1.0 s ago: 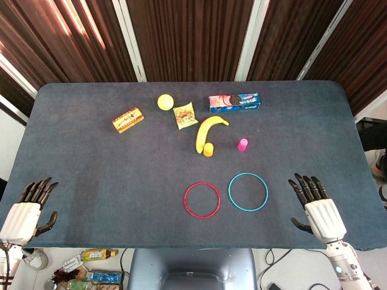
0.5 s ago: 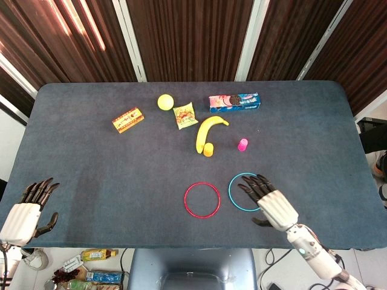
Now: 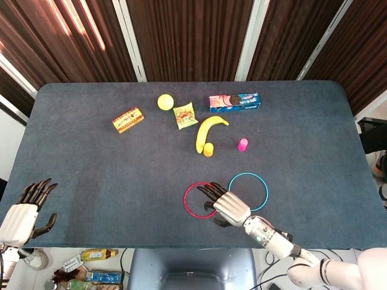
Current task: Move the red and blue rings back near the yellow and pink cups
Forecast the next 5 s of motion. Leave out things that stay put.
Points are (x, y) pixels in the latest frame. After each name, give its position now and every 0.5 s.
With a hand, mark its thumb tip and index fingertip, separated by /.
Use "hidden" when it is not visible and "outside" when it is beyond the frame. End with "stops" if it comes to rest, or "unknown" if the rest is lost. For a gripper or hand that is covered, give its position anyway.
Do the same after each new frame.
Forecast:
red ring: (202, 200) (202, 200) (202, 200) (200, 202) (195, 189) (195, 166) (212, 146) (220, 153) stops
right robot hand: (206, 209)/(198, 187) (207, 213)/(197, 188) (207, 213)/(196, 188) (207, 213)/(195, 188) (204, 201)/(194, 174) (205, 178)/(195, 151) (219, 156)/(212, 130) (226, 163)/(220, 139) (229, 170)/(217, 146) (246, 197)/(238, 173) (255, 209)/(248, 184)

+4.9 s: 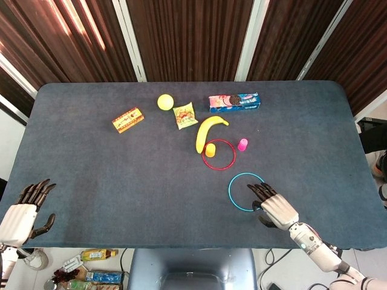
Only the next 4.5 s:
blue ring: (248, 192) (248, 192) (249, 193) (249, 193) (249, 193) (248, 193) (245, 188) (239, 174) (241, 150) (255, 140)
right robot hand: (255, 210)/(247, 185) (256, 207)/(249, 180) (257, 208)/(249, 180) (257, 208)/(249, 181) (256, 208)/(249, 181) (256, 208)/(248, 181) (254, 202)/(247, 176) (250, 187)/(246, 161) (250, 164)/(247, 138) (262, 152)/(261, 127)

